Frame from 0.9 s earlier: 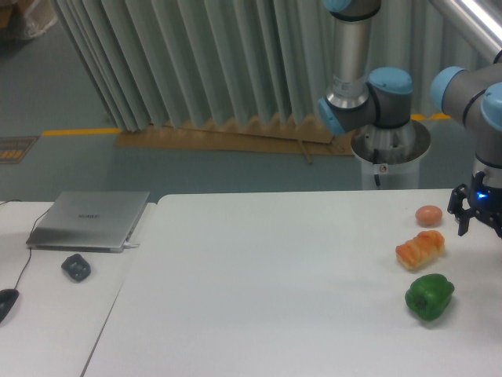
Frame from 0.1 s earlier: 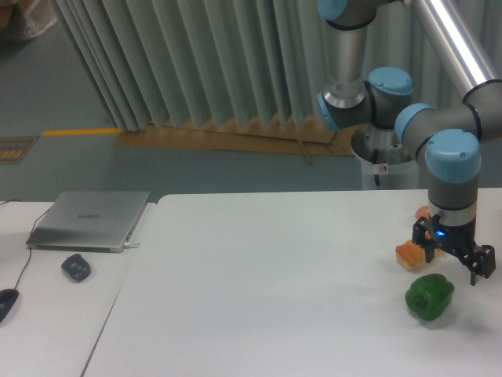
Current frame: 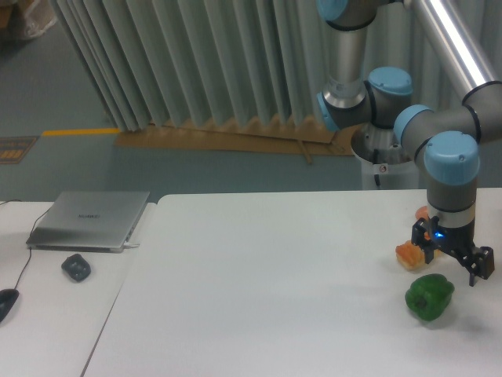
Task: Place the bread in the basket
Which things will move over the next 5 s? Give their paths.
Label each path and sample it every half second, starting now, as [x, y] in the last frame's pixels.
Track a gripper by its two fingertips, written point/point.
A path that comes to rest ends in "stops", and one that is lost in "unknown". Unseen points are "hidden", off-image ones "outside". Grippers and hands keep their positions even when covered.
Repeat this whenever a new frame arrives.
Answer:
gripper: [473, 282]/[431, 261] [468, 289]/[427, 268] [462, 295]/[420, 275] [458, 297]/[417, 277] [451, 303]/[412, 282] [442, 296]/[426, 288] [495, 273]/[476, 265] outside outside outside outside

